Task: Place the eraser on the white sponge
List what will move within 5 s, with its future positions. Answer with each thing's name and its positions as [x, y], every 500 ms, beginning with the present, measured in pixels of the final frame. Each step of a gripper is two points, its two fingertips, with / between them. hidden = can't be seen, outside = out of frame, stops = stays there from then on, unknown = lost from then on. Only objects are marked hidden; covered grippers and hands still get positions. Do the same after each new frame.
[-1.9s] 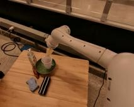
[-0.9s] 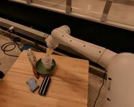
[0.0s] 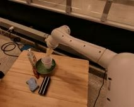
robot's right gripper: [46, 56]/[45, 42] [47, 56]/[45, 43] [51, 61]/[49, 48] [57, 62]/[57, 48] [57, 63]/[59, 49] [58, 63]/[60, 49] [59, 69]/[63, 57] [57, 75]/[63, 62] [53, 78]/[59, 64] [50, 79]/[55, 65] [48, 81]/[52, 66]

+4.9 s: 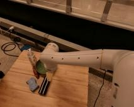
robot's right gripper: [49, 80]/[53, 66] [48, 86]/[51, 71] [47, 88]/[52, 74] [47, 86]/[58, 75] [46, 87]/[56, 76] [44, 91]/[53, 78] [43, 92]/[52, 80] [43, 91]/[52, 80] [42, 91]/[52, 80] [42, 91]/[52, 80] [39, 91]/[50, 80]

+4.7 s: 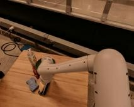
black eraser with white stripes: [45, 86] [45, 86] [45, 86] [45, 85] [46, 84] [48, 83] [48, 83] [44, 84] [40, 84] [33, 85] [31, 84]
robot's right gripper: [41, 91]/[52, 80] [38, 91]/[49, 80] [39, 91]/[49, 81] [42, 89]/[47, 84] [44, 86]/[45, 85] [49, 83]/[49, 83] [50, 82]/[50, 81] [45, 84]/[45, 83] [40, 85]/[40, 84] [33, 87]/[33, 86] [31, 85]/[31, 84]

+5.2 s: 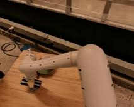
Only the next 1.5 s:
robot's right gripper: [31, 84]/[32, 83] [32, 84]/[32, 81] [31, 88]/[32, 77] [30, 90]/[33, 76]

